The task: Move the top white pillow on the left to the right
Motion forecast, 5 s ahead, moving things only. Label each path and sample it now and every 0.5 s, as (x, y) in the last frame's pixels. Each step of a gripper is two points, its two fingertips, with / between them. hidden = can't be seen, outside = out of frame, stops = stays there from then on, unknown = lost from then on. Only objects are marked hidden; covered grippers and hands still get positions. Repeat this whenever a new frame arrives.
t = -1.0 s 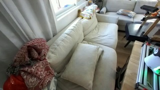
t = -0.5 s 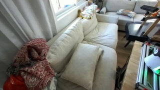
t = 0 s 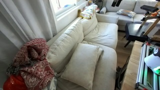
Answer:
gripper: (116, 7)/(112, 8) (101, 19)/(98, 21) (92, 26)/(89, 29) (91, 27)/(88, 30) (90, 35)/(87, 36) (88, 40)/(86, 41) (89, 43)/(86, 44) (89, 44)/(86, 45) (89, 43)/(86, 44) (89, 45)/(86, 46) (88, 46)/(87, 46)

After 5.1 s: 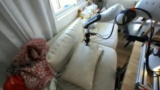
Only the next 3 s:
white pillow: (82, 64) (83, 62) (88, 50) (94, 38) (99, 32) (103, 35) (103, 36)
gripper: (88, 46)/(87, 46) (89, 43)/(88, 43) (93, 33)/(93, 33) (100, 21)/(100, 21) (103, 15)/(102, 15) (100, 15)/(98, 15) (95, 19)/(92, 19)

